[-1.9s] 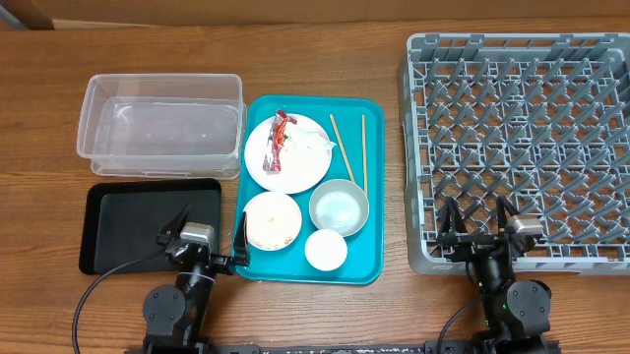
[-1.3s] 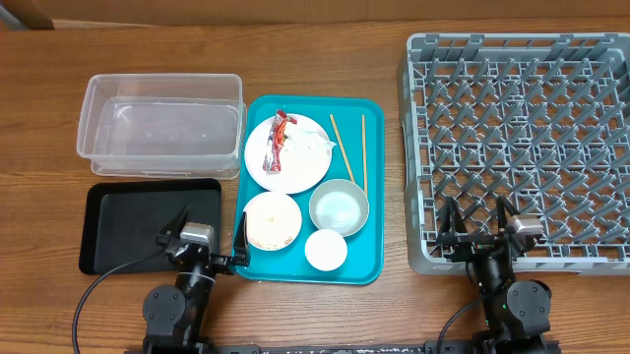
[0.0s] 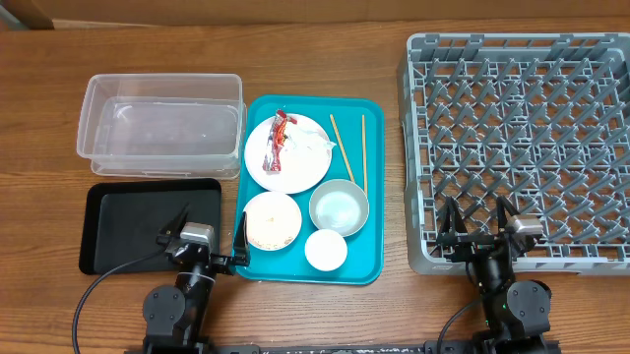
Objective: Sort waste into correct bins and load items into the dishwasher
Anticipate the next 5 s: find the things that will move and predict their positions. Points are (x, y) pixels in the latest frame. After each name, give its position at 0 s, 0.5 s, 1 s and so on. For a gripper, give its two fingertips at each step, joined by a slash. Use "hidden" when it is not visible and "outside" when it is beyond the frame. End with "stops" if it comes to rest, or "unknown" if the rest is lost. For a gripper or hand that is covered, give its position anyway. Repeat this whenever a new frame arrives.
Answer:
robot's left gripper: (191, 205)/(243, 213) (191, 205)/(243, 213) (191, 205)/(243, 213) (191, 205)/(243, 213) (191, 205)/(243, 213) (191, 205)/(243, 213) (191, 205)/(243, 213) (191, 205)/(243, 213) (191, 205)/(243, 213) (191, 203)/(243, 212) (216, 195)/(267, 226)
robot's right gripper: (450, 198)/(499, 197) (450, 198)/(499, 197) (450, 198)/(499, 197) (450, 198)/(499, 197) (450, 198)/(499, 197) (450, 198)/(499, 197) (450, 198)/(499, 197) (450, 198)/(499, 197) (450, 198)/(499, 197) (450, 198)/(499, 197) (427, 210)/(468, 196)

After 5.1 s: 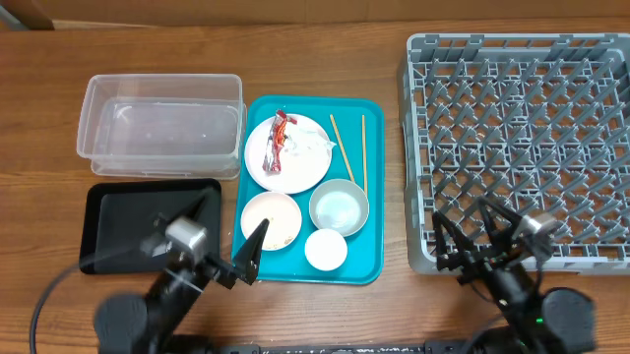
white cup: (326, 250) (326, 250) (326, 250) (329, 225) (332, 200) (334, 187) (332, 187) (362, 173) (454, 214) (449, 232) (443, 237)
robot's left gripper: (213, 191)/(265, 223) (263, 177)/(298, 195) (295, 230)/(332, 241) (312, 252)/(315, 252) (315, 205)/(315, 205) (321, 186)/(321, 186) (321, 185)/(321, 185) (320, 184)/(322, 186) (280, 194)/(311, 195) (274, 197)/(307, 198) (279, 221)/(305, 224)
robot's right gripper: (431, 212)/(473, 197) (435, 186)/(482, 183) (423, 183)/(470, 185) (423, 183)/(470, 184) (420, 183)/(466, 183) (356, 206)/(377, 172) (336, 209)/(344, 179) (349, 199)/(357, 176) (450, 217)/(482, 227) (445, 213)/(489, 231) (446, 169)/(489, 185)

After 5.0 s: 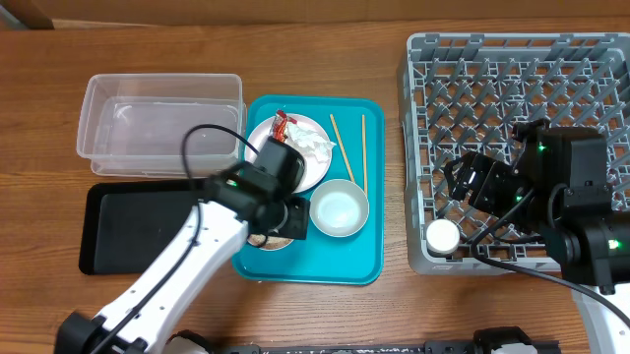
pink bowl: (271, 220) (265, 225) (258, 226) (205, 217) (196, 200) (186, 198) (191, 204) (217, 218) (257, 231) (270, 239) (269, 236)
white rice: (271, 226) (266, 230) (258, 231) (195, 231) (185, 235) (185, 229) stops
robot's left gripper: (279, 221)/(305, 224) (293, 229)/(293, 229) (288, 222)/(288, 222) (215, 199)/(215, 199) (192, 182)/(192, 182) (180, 180)/(180, 180) (187, 188)/(187, 188) (209, 209)/(209, 209) (285, 230)/(289, 231) (277, 170)/(311, 172) (297, 141)/(332, 148)

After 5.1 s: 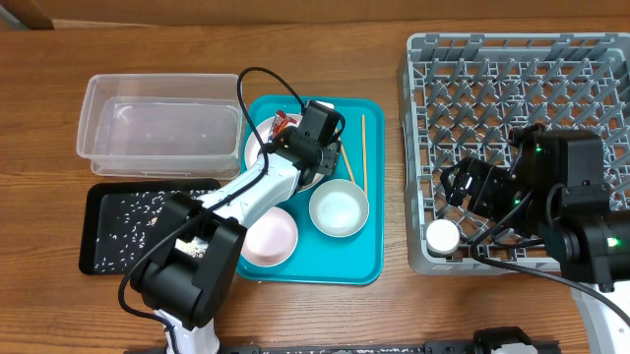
crumpled white napkin: hidden hidden (309, 142) hidden hidden hidden (213, 117) stops
red wrapper: (278, 141) (278, 141) (278, 141) (278, 141) (278, 141) (278, 141) (278, 145) (237, 92) (212, 86) (197, 104) (183, 122)
robot's left gripper: (303, 144)/(327, 149) (289, 114)/(289, 114) (286, 109)/(315, 110) (313, 152)/(314, 152) (222, 102)/(226, 101) (245, 117)/(279, 116) (270, 154)/(277, 155) (241, 110)/(241, 110) (172, 137)/(215, 129) (146, 150)/(212, 142) (147, 153)/(214, 143)

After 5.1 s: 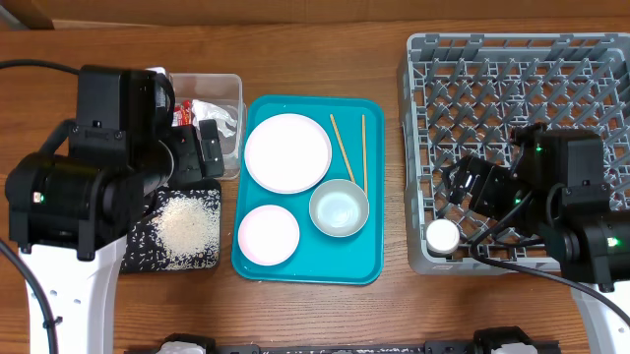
grey bowl: (339, 207) (339, 207) (339, 207) (339, 207) (339, 207) (339, 207) (339, 207) (339, 207) (339, 207) (343, 207) (393, 174)
robot's left gripper: (148, 152)/(215, 143) (152, 151)/(217, 141) (152, 151)/(217, 141) (128, 111)/(202, 107) (144, 180)/(211, 184) (184, 201)/(239, 210) (197, 204)/(249, 215) stops
robot's right gripper: (444, 175)/(494, 192) (445, 183)/(495, 201) (445, 183)/(495, 201) (445, 183)/(495, 201) (445, 183)/(495, 201) (445, 183)/(495, 201) (445, 183)/(495, 201) (441, 158)/(487, 177) (345, 202)/(393, 205) (364, 210)/(372, 210) (397, 178)/(397, 178)

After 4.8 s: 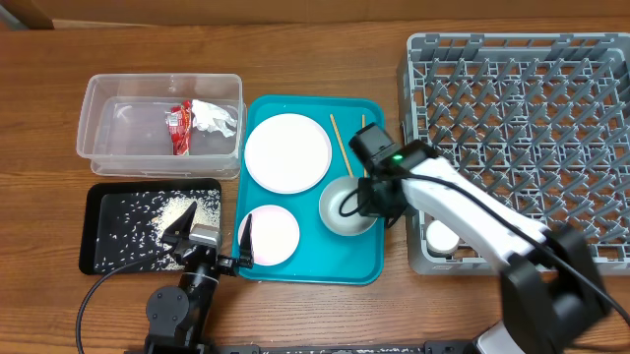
pink bowl: (269, 235) (269, 235) (269, 235) (269, 235) (269, 235) (269, 235) (269, 235) (269, 235) (269, 235) (308, 214) (413, 119)
grey bowl: (348, 206) (459, 126) (581, 110) (585, 136) (562, 144) (533, 146) (518, 160) stops
robot's right gripper: (379, 210)/(379, 210) (500, 142)/(500, 142) (602, 135)/(602, 135) (604, 154)/(604, 155) (574, 154)/(575, 154) (499, 151)/(522, 150) (335, 164)/(357, 164) (283, 242)/(306, 236) (294, 230)/(310, 228) (324, 232)/(324, 232) (524, 130)/(524, 130)

